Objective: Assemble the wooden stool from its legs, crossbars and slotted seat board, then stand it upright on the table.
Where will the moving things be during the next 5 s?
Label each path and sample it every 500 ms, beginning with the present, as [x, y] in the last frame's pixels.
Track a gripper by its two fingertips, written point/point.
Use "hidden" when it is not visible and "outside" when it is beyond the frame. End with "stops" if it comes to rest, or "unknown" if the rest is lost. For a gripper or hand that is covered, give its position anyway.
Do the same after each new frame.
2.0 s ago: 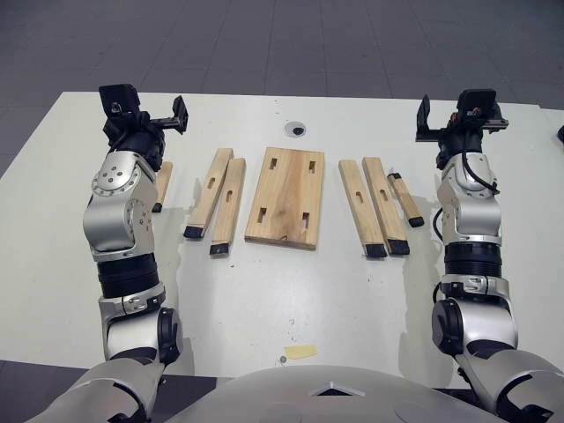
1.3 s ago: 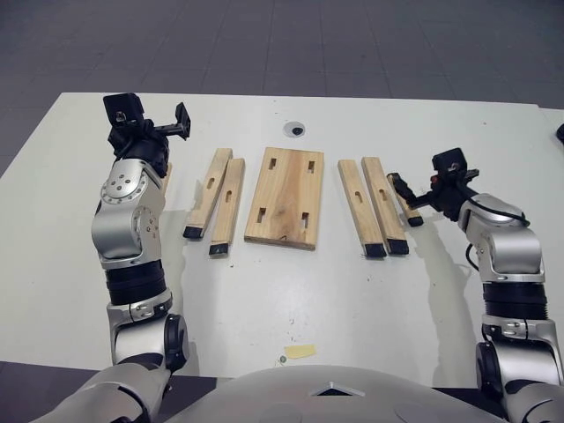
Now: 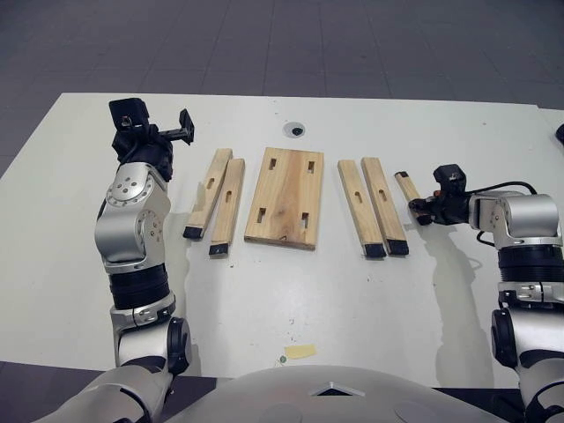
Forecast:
short wooden crossbar: [412, 197] [367, 154] [321, 110] [316, 93] [315, 87] [297, 102] [295, 106] [268, 118] [202, 142] [186, 152] [198, 155]
left gripper: [130, 108]/[185, 109] [222, 96]/[268, 87] [314, 84]/[351, 65] [312, 81]/[347, 62] [291, 78]/[322, 59] [297, 78]/[321, 65] [298, 82]/[310, 76] [265, 97]/[275, 93] [190, 122]/[204, 120] [171, 133]/[186, 132] [183, 136]/[198, 135]
right gripper: [409, 204]/[426, 199] [364, 170]/[382, 160] [320, 135]/[337, 121] [315, 122]/[333, 107] [313, 117]/[333, 103] [296, 131]/[316, 117] [294, 133]/[314, 119] [308, 134]/[335, 118] [339, 128]/[387, 111] [348, 121]/[403, 102] [343, 114]/[397, 95]

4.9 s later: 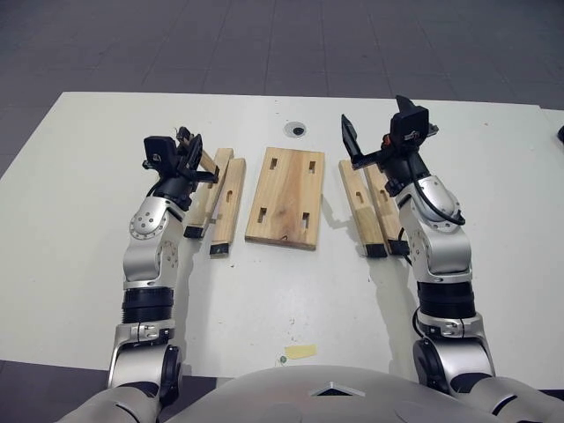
left gripper: [184, 135]/[199, 134] [180, 142]/[195, 141] [180, 144]/[195, 143] [184, 141]/[199, 140] [186, 146]/[201, 145] [192, 148]/[207, 149] [191, 145]/[208, 145] [184, 136]/[207, 135] [149, 86]/[189, 83] [123, 24]/[183, 22] [158, 80]/[213, 82]
right gripper: [343, 115]/[397, 95] [342, 114]/[397, 94] [343, 114]/[397, 94] [345, 117]/[399, 99] [345, 118]/[399, 100] [338, 115]/[392, 93] [324, 97]/[382, 69] [323, 95]/[381, 68] [323, 95]/[380, 68] [319, 102]/[375, 76] [318, 106]/[372, 81]

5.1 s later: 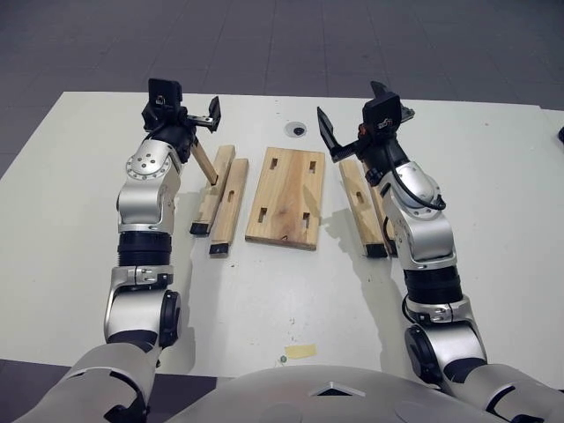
short wooden crossbar: [202, 160] [202, 160] [202, 160] [203, 160] [201, 160] [201, 160] [201, 160] [201, 160] [195, 152] [234, 74] [249, 66]
slotted wooden leg: [212, 189] [212, 189] [212, 189] [212, 189] [212, 189] [213, 189] [213, 189] [214, 189] [204, 181] [257, 93] [273, 83]
left gripper: [164, 93]/[218, 96] [141, 48]/[199, 49] [141, 48]/[201, 54] [140, 47]/[203, 59] [100, 13]/[180, 31] [146, 160]/[204, 165] [167, 206]/[219, 211] [196, 204]/[220, 209] [184, 197]/[207, 200] [219, 129]/[247, 142] [233, 120]/[260, 135]
right gripper: [318, 107]/[372, 81] [322, 108]/[375, 85] [321, 112]/[374, 88] [320, 116]/[372, 92] [323, 119]/[373, 96] [341, 132]/[391, 113] [338, 133]/[388, 113] [336, 128]/[386, 108] [348, 109]/[396, 107] [297, 31]/[316, 68] [291, 13]/[298, 44]

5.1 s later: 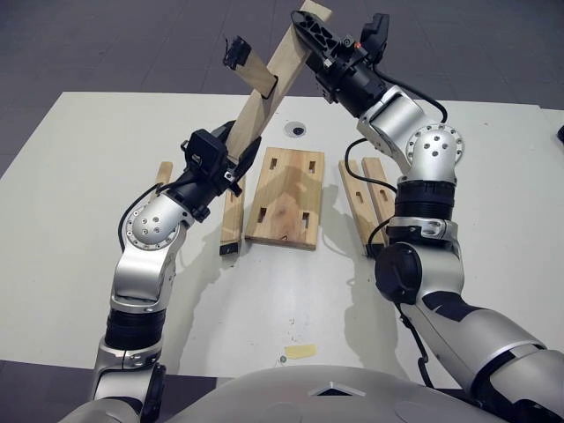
short wooden crossbar: [251, 68] [256, 71] [264, 76] [339, 115] [335, 159] [345, 159] [325, 156] [324, 152] [313, 107] [294, 109] [291, 101]
slotted wooden leg: [274, 85] [279, 90] [299, 96] [381, 124] [363, 183] [373, 182] [363, 168] [363, 163] [361, 113] [344, 113] [341, 109]
left gripper: [234, 122]/[261, 137] [241, 125]/[266, 140] [219, 112]/[257, 134] [98, 93]/[156, 80] [74, 78]/[123, 45] [93, 80]/[144, 51] [102, 71]/[153, 43] [203, 113]/[252, 128] [259, 158]/[297, 192] [271, 151]/[307, 182] [246, 139]/[283, 164]
right gripper: [292, 12]/[298, 40] [291, 22]/[300, 40] [315, 32]/[324, 49] [405, 71]/[418, 85] [389, 140]/[404, 148] [401, 141]/[415, 148] [384, 116]/[401, 125] [381, 110]/[398, 119] [380, 49]/[397, 61] [361, 50]/[378, 62] [362, 57]/[380, 69]

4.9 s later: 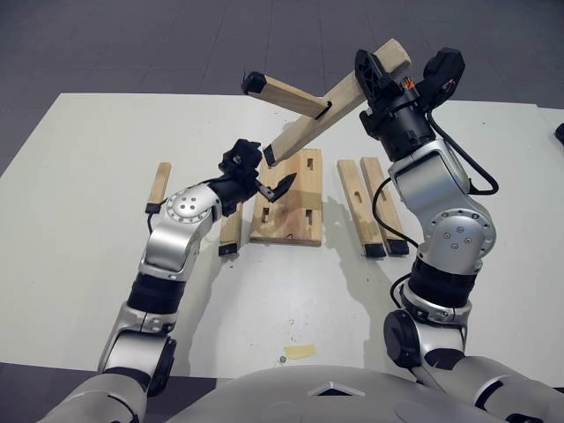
short wooden crossbar: [286, 95] [308, 123] [330, 150] [339, 164] [328, 163] [316, 164] [309, 158] [309, 158] [316, 159] stops
slotted wooden leg: [337, 103] [353, 134] [369, 164] [379, 174] [374, 160] [362, 152] [354, 145] [353, 145] [361, 145] stops
slotted wooden seat board: [290, 196] [290, 196] [290, 196] [292, 193] [299, 186] [302, 178] stops
left gripper: [260, 145]/[296, 174] [188, 119]/[229, 125] [116, 93]/[161, 77] [76, 73]/[125, 42] [85, 64]/[135, 33] [97, 58]/[149, 28] [119, 50]/[172, 24] [138, 46]/[192, 25] [145, 47]/[200, 28] [136, 43]/[192, 24] [101, 56]/[157, 32]
right gripper: [359, 50]/[376, 62] [377, 86]/[394, 97] [395, 123]/[411, 132] [402, 134]/[418, 142] [386, 118]/[406, 123] [363, 111]/[388, 113] [352, 103]/[377, 104] [348, 106]/[374, 107] [345, 112]/[379, 111] [381, 51]/[438, 49] [418, 104]/[471, 102]

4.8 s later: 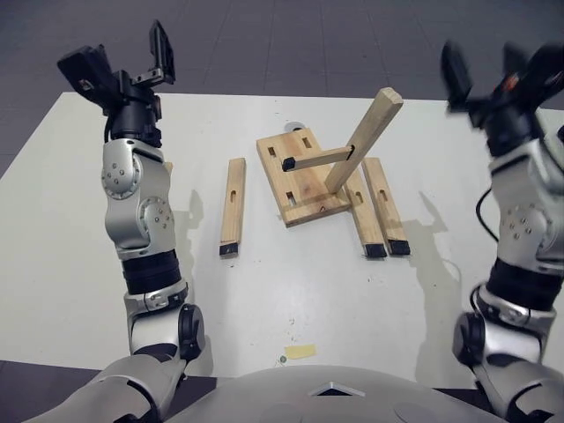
slotted wooden leg: [385, 205] [385, 205] [387, 205] [388, 205] [395, 193] [393, 91] [380, 24] [355, 40] [330, 56] [316, 67] [283, 33]
left gripper: [100, 45]/[156, 20] [102, 73]/[158, 49] [111, 75]/[166, 50] [113, 77]/[167, 50] [122, 82]/[176, 57] [222, 35]/[278, 25] [294, 0]/[346, 0] [291, 0]/[330, 0] [288, 0]/[314, 0] [289, 0]/[307, 0] [238, 0]/[259, 0]
right gripper: [449, 41]/[510, 44] [372, 197]/[413, 189] [375, 214]/[418, 205] [378, 216]/[406, 208] [385, 204]/[409, 198] [373, 86]/[409, 84] [356, 14]/[398, 11] [337, 49]/[376, 37] [318, 83]/[354, 63] [306, 115]/[343, 83] [309, 112]/[365, 59]

